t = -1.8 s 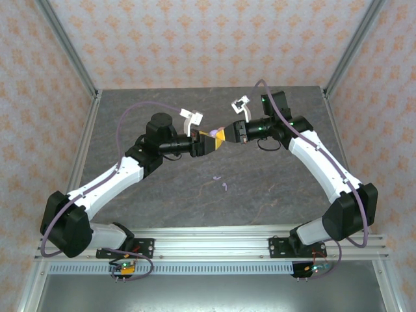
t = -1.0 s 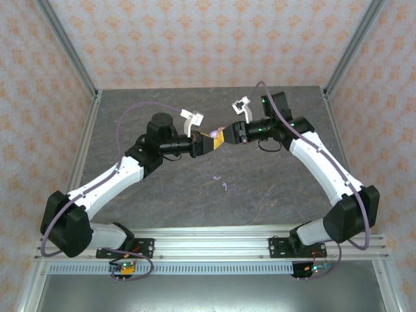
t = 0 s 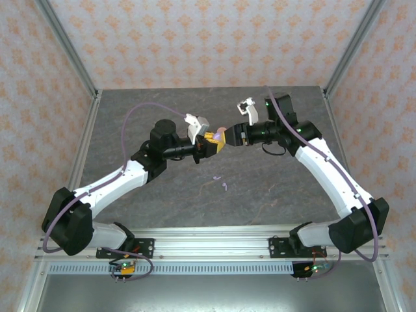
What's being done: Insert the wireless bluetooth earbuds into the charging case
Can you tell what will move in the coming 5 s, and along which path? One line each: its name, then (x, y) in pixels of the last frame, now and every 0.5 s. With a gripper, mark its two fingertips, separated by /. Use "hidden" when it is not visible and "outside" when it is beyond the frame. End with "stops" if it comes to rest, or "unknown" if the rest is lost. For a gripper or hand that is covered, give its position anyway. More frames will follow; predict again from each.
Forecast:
purple charging case: (219, 138) (219, 140) (219, 142) (207, 151) (198, 155) stops
purple earbud: (225, 187) (225, 187) (225, 187) (225, 187) (225, 187) hidden hidden hidden hidden (243, 179) (243, 178)
robot's left gripper: (221, 140)/(223, 143) (220, 142)/(222, 145) (219, 146)/(221, 150) (208, 154)/(210, 158) (199, 158)/(202, 161) stops
robot's right gripper: (222, 137)/(230, 135) (223, 137)/(232, 135) (229, 131)/(242, 130) (235, 160)/(245, 161) (224, 179)/(230, 178) (225, 185)/(231, 185) (225, 187)/(230, 187) (226, 188)/(229, 188) (238, 182)/(238, 182) (239, 180)/(248, 180) (237, 173)/(245, 174)

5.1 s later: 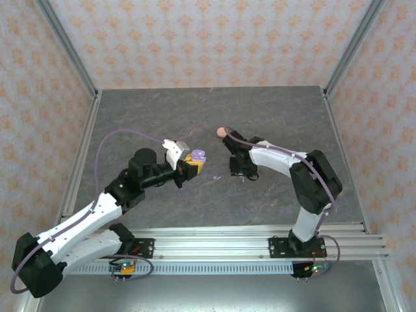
purple charging case: (198, 157) (198, 157) (198, 157) (199, 157) (199, 157) (199, 157) (199, 157) (199, 158) (201, 159) (204, 160) (207, 162)
robot's left gripper: (199, 160)/(202, 163) (199, 160)/(202, 163) (199, 160)/(202, 163) (199, 160)/(202, 163) (199, 160)/(202, 163) (199, 160)/(202, 163) (200, 161)/(203, 164) (200, 161)/(203, 164) (201, 161)/(203, 164) (205, 165)/(207, 167) (207, 166)/(210, 168)
robot's right gripper: (237, 173)/(245, 173) (239, 175)/(246, 175) (239, 175)/(245, 175) (239, 175)/(242, 175) (234, 176)/(242, 174) (234, 176)/(241, 176) (236, 177)/(242, 177) (236, 177)/(242, 176) (237, 177)/(241, 176) (237, 175)/(241, 175) (230, 165)/(233, 166)

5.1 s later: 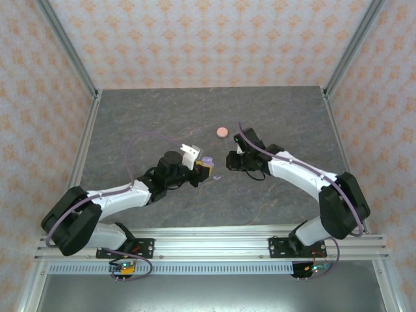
purple charging case: (207, 162) (213, 161) (218, 160) (218, 158) (218, 157) (216, 156) (215, 156) (214, 155) (214, 155) (207, 156) (197, 158)
purple earbud: hidden hidden hidden hidden hidden hidden hidden hidden (216, 157) (210, 157) (200, 159)
robot's left gripper: (208, 166)/(211, 168) (214, 165)/(217, 166) (219, 163)/(222, 164) (220, 161)/(223, 163) (220, 160)/(222, 161) (220, 159)/(222, 161) (218, 158)/(221, 159) (217, 158)/(219, 160) (216, 159)/(219, 161) (207, 160)/(209, 163) (195, 161)/(199, 164)
robot's right gripper: (229, 163)/(232, 163) (222, 151)/(225, 151) (221, 149)/(224, 150) (220, 149)/(223, 149) (219, 149)/(222, 150) (219, 150)/(222, 150) (217, 152)/(220, 152) (216, 153)/(223, 153) (222, 149)/(231, 149) (236, 155)/(244, 155) (225, 168)/(227, 168)

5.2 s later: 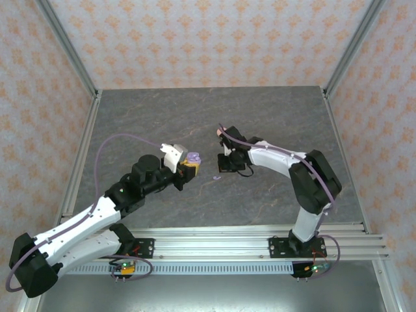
robot's right gripper: (222, 169)/(223, 169) (219, 172)/(220, 172) (219, 175)/(220, 174) (219, 183)/(221, 183) (214, 183)/(216, 183) (211, 176)/(219, 176) (213, 174)/(222, 174) (213, 176)/(221, 177) stops

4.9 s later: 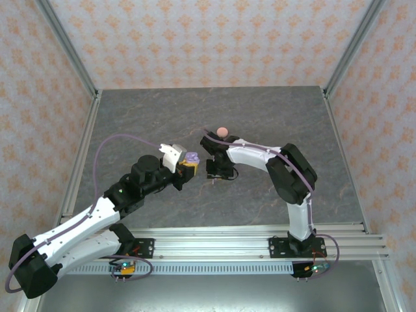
purple charging case: (192, 159) (192, 159) (192, 159) (197, 161) (204, 165) (213, 163) (216, 158) (215, 156) stops
purple earbud: (195, 159) (195, 159) (195, 159) (200, 161) (207, 165) (215, 162) (219, 158) (218, 156) hidden hidden hidden
purple earbud: (213, 180) (214, 180) (214, 180) (223, 172) hidden hidden hidden hidden hidden hidden hidden
robot's left gripper: (193, 162)/(196, 164) (193, 162)/(196, 164) (193, 162)/(196, 164) (198, 164)/(201, 166) (204, 172)/(207, 173) (214, 167)/(216, 168) (218, 161)/(220, 163) (218, 160)/(220, 161) stops
robot's right gripper: (212, 178)/(218, 178) (213, 178)/(218, 178) (214, 178)/(218, 178) (223, 169)/(227, 169) (226, 159)/(230, 160) (222, 150)/(225, 150) (221, 142)/(224, 143) (217, 146)/(221, 146) (215, 147)/(219, 147) (215, 150)/(218, 149) (213, 152)/(218, 151)

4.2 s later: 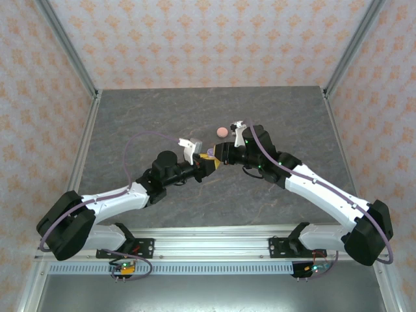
purple charging case: (213, 155) (213, 155) (212, 156) (211, 156) (211, 156) (211, 157) (211, 158) (211, 160) (212, 164) (213, 166) (215, 167)
purple earbud: hidden hidden hidden hidden hidden hidden (209, 159) (210, 161) (210, 165) stops
robot's left gripper: (216, 158)/(218, 160) (215, 158)/(218, 160) (215, 160)/(218, 161) (214, 160)/(216, 162) (213, 159)/(216, 161) (213, 160)/(216, 162) (214, 161)/(217, 163) (212, 163)/(214, 166) (212, 168)/(215, 171) stops
robot's right gripper: (215, 149)/(218, 149) (214, 150)/(218, 150) (212, 152)/(218, 152) (211, 154)/(217, 153) (209, 156)/(216, 155) (207, 157)/(214, 156) (207, 157)/(214, 156) (222, 148)/(230, 147) (224, 151)/(226, 151) (219, 152)/(219, 152) (214, 156)/(215, 156)

